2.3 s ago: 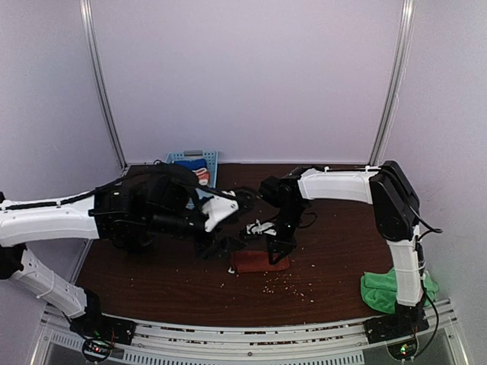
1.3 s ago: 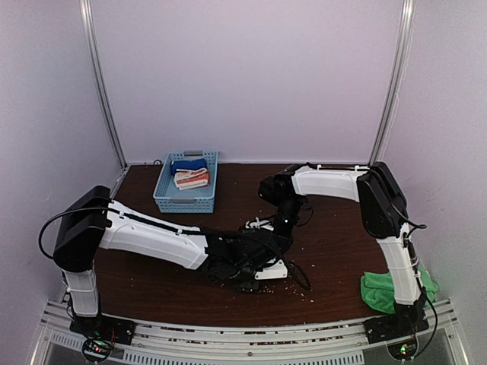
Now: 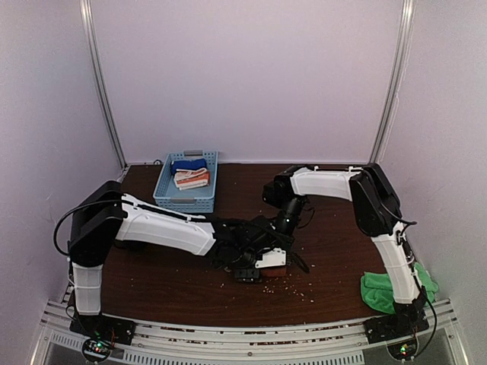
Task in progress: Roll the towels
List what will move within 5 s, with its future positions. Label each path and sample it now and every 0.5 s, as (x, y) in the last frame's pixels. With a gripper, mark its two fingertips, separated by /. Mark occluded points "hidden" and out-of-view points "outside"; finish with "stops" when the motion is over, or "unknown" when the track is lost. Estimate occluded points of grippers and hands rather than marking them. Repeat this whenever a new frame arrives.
rust red rolled towel: (260, 267) hidden hidden (260, 267) (260, 265) (263, 250) (225, 200) (197, 178) (190, 180) (189, 184) (189, 186)
robot's left gripper: (258, 251)/(258, 276) (262, 251)/(261, 273) (259, 253)/(259, 273) (261, 258)/(261, 269) (262, 257)/(262, 267) (262, 243)/(263, 253) (236, 195)/(238, 205) (184, 167)/(187, 175) (186, 177)/(187, 184) (191, 183)/(192, 190) (191, 182)/(192, 188)
robot's right gripper: (271, 266)/(271, 263) (271, 265)/(271, 263) (271, 265)/(272, 263) (274, 263)/(275, 260) (301, 216)/(305, 202) (304, 218)/(314, 202) (306, 213)/(317, 198) (306, 215)/(316, 200) (306, 219)/(315, 204) (306, 224)/(314, 210) (306, 227)/(314, 213)

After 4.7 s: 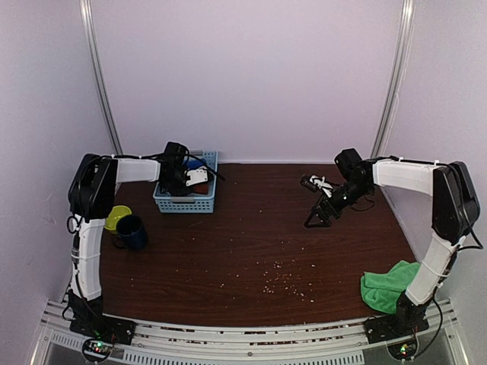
green towel: (396, 287) (396, 287) (396, 287) (396, 287) (396, 287) (396, 287) (396, 287) (396, 287) (395, 287) (367, 270) (299, 232)
robot's left gripper: (190, 183)/(191, 189) (192, 181)/(193, 187) (191, 179)/(193, 192) (188, 174)/(192, 198) (185, 169)/(189, 193) (186, 156)/(191, 182) (210, 122)/(235, 145) (264, 193)/(278, 207) (270, 209)/(285, 223) (257, 209)/(274, 222) (209, 179)/(233, 188)
robot's right gripper: (306, 225)/(314, 211) (306, 228)/(313, 215) (306, 229)/(313, 216) (306, 231)/(314, 218) (307, 231)/(314, 219) (308, 228)/(316, 214) (349, 203)/(360, 187) (380, 278)/(382, 263) (374, 288)/(374, 272) (349, 244)/(349, 243) (311, 160)/(311, 159)

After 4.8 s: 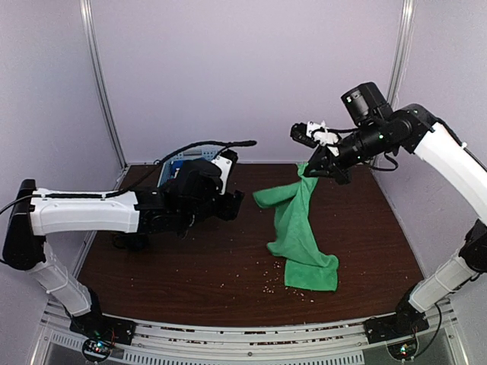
green towel: (298, 230) (302, 235) (306, 240) (309, 243) (308, 225) (309, 203) (317, 194) (321, 197) (320, 198) (315, 191) (305, 181)
robot's left gripper: (221, 185)/(243, 195) (218, 190)/(238, 200) (238, 228)/(251, 238) (231, 244)/(243, 253) (229, 246)/(240, 254) (236, 236)/(248, 245) (271, 227)/(280, 235) (279, 206)/(286, 214) (283, 210)/(287, 216) (280, 211)/(280, 211) (248, 143)/(249, 144)
robot's right gripper: (305, 173)/(305, 172) (351, 215)/(355, 206) (345, 225)/(349, 211) (302, 232)/(306, 221) (297, 216)/(297, 216) (364, 114)/(364, 114) (364, 174)/(364, 174) (364, 173)/(365, 173) (363, 174)/(363, 174) (362, 176)/(362, 176) (385, 135)/(386, 135)

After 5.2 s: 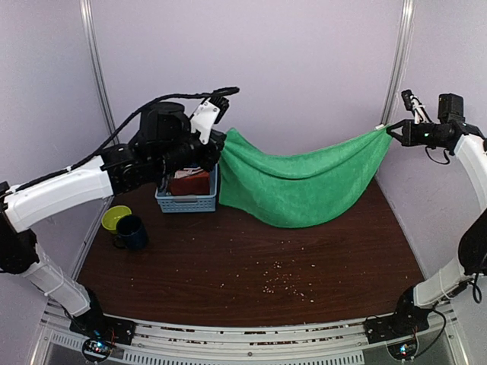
green towel: (298, 182) (297, 216) (297, 238) (297, 225) (297, 225) (296, 230) (295, 236) (290, 242) (285, 248) (282, 250) (280, 250)
robot's left gripper: (224, 137)/(224, 137) (198, 165)/(198, 165) (212, 194)/(213, 194) (221, 178)/(231, 180) (234, 218)/(235, 218) (228, 245)/(228, 245) (214, 268)/(214, 268) (182, 277)/(187, 281) (187, 228)/(197, 232) (204, 218)/(213, 224) (201, 216)/(208, 223)
robot's right gripper: (388, 130)/(388, 130) (401, 150)/(402, 150) (380, 182)/(381, 182) (365, 173)/(375, 172) (375, 213)/(379, 211) (375, 240)/(377, 238) (379, 256)/(382, 254) (382, 247)/(384, 243) (356, 231)/(359, 227) (360, 260)/(363, 255) (365, 270)/(367, 265)

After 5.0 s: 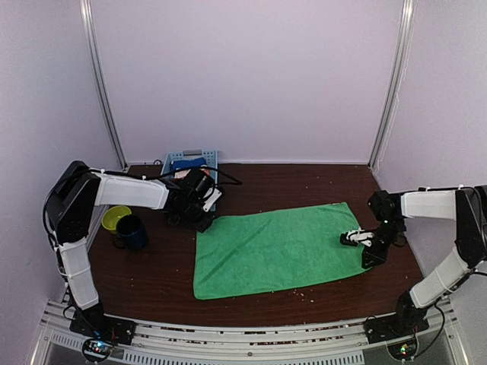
robot's left gripper: (202, 218)/(210, 224) (198, 208)/(206, 215) (207, 212)/(216, 224) (207, 216)/(214, 226) (205, 218)/(212, 228) (202, 217)/(210, 226) (214, 215)/(217, 220) (212, 218)/(217, 226) (214, 222)/(214, 223) (209, 220)/(209, 220) (196, 203)/(197, 203)
robot's right gripper: (365, 269)/(366, 264) (373, 255)/(375, 247) (364, 197)/(374, 191) (354, 214)/(361, 211) (353, 213)/(353, 213) (351, 213)/(352, 213) (351, 213)/(351, 213) (350, 214)/(350, 214) (350, 214)/(350, 214) (351, 213)/(351, 213) (355, 198)/(356, 198)

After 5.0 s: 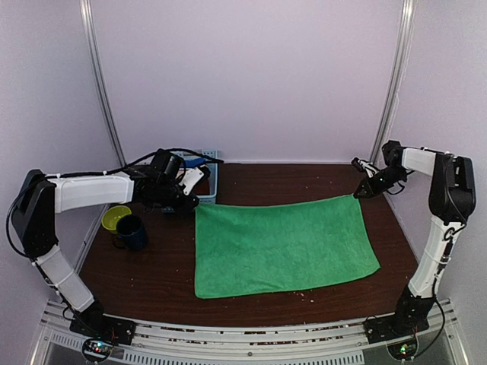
green towel: (283, 247) (288, 246) (286, 249) (286, 249) (286, 249) (286, 249) (282, 243) (279, 239) (279, 247) (279, 255) (279, 256)
robot's left gripper: (196, 203)/(196, 203) (191, 201)/(191, 201) (190, 206)/(195, 209) (198, 215)/(207, 218) (201, 215)/(208, 217) (210, 215)/(211, 216) (204, 202)/(204, 203) (196, 196)/(196, 196) (193, 205)/(194, 205) (190, 232)/(190, 232) (191, 241)/(191, 241)
robot's right gripper: (356, 196)/(356, 196) (358, 193)/(359, 192) (357, 205)/(358, 205) (357, 205)/(357, 205) (357, 205)/(357, 205) (356, 206)/(357, 206) (357, 206)/(357, 206) (357, 198)/(357, 198) (360, 210)/(361, 210) (362, 229)/(362, 229) (367, 237)/(367, 237)

